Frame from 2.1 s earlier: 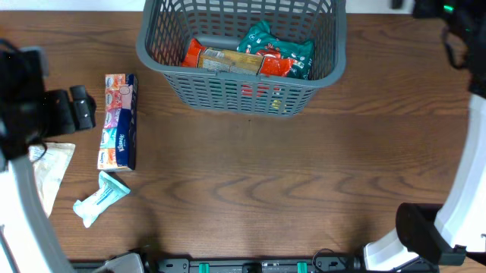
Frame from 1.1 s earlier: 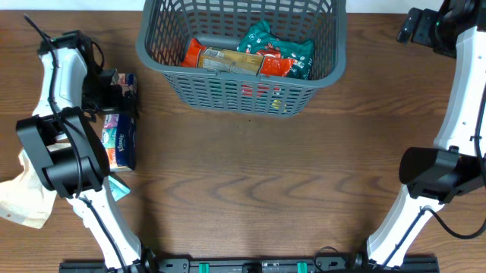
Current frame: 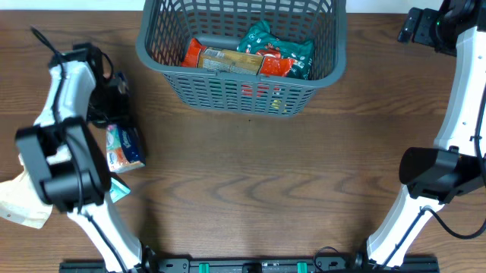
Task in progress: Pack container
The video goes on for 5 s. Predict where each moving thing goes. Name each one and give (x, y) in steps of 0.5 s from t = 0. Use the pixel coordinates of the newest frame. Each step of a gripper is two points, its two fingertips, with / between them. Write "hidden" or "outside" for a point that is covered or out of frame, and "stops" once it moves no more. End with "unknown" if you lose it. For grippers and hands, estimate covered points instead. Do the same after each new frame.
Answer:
Kleenex tissue multipack: (121, 122) (134, 72) (171, 25) (241, 10) (235, 41) stops
robot's left gripper: (116, 126)/(124, 125) (68, 18)/(79, 15) outside (234, 10)/(236, 19) (233, 31)/(237, 53) (221, 13)/(238, 49) (116, 12)/(167, 41) (55, 96)/(110, 99) (72, 175)/(103, 140) (113, 212)/(101, 174) (122, 224)/(97, 196)

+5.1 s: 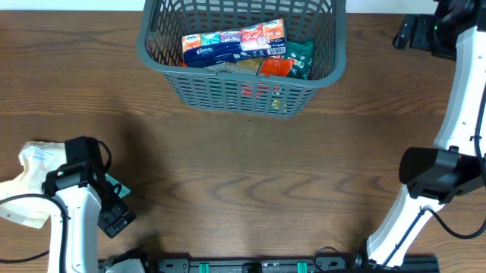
small light teal packet: (101, 199) (101, 199) (106, 202) (112, 169) (116, 108) (145, 54) (172, 24) hidden hidden hidden (211, 36)
robot's left gripper: (121, 225)/(96, 197) (109, 220)/(87, 193) (114, 222)/(99, 203) (112, 219)/(111, 216) (105, 126)/(105, 124) (140, 40)/(142, 39) outside (209, 19)/(210, 20) (190, 13)/(219, 36) outside/(187, 20) outside/(58, 75)

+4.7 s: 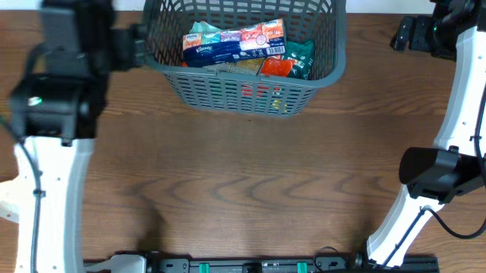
cream pouch: (34, 184) (34, 184) (34, 184) (34, 184) (34, 184) (39, 174) (66, 121) (92, 68) (140, 55) (193, 53) (214, 51)
robot's left gripper: (65, 32)/(122, 33) outside/(47, 95) outside/(45, 132) (10, 157)/(53, 158) (12, 168)/(52, 167) (32, 172)/(58, 171) (55, 168)/(56, 167) (84, 69)/(86, 68) (198, 25)/(199, 27) (226, 39)/(227, 41) (217, 33)/(226, 67)
robot's right gripper: (399, 43)/(442, 51) (399, 44)/(442, 51) (399, 43)/(442, 50) (399, 41)/(443, 48) (399, 41)/(443, 50) (399, 42)/(442, 51) (399, 44)/(442, 53) (398, 46)/(441, 55) (396, 50)/(439, 60) stops

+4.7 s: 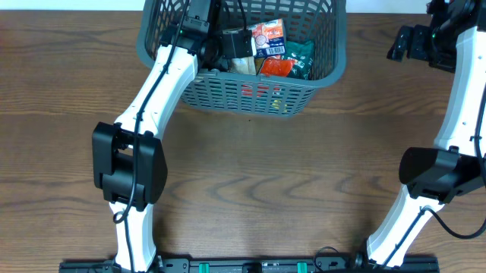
robot's left gripper: (223, 50)/(224, 53) (201, 11)/(220, 49) (54, 19)/(112, 32) (71, 92)/(116, 87) (112, 128)/(154, 131) (124, 155)/(168, 165) (106, 162)/(153, 163) stops
robot's right gripper: (395, 56)/(438, 66) (396, 38)/(438, 47) (382, 23)/(407, 30) (408, 62)/(425, 67) (414, 62)/(436, 66) (379, 135)/(403, 139) (363, 171)/(408, 182) (363, 172)/(408, 182) (377, 166)/(421, 179) (356, 146)/(398, 152) (346, 159)/(388, 159)

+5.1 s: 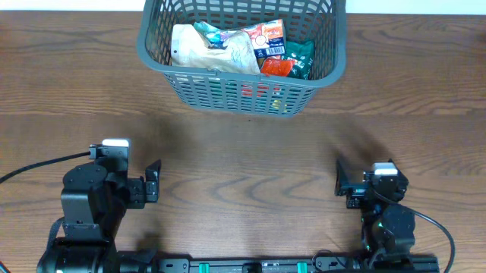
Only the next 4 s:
robot's left gripper: (105, 163)/(151, 163) (105, 163)/(151, 164) (105, 163)/(151, 164) (110, 163)/(157, 167) (118, 145)/(164, 149) (127, 152)/(169, 157) stops

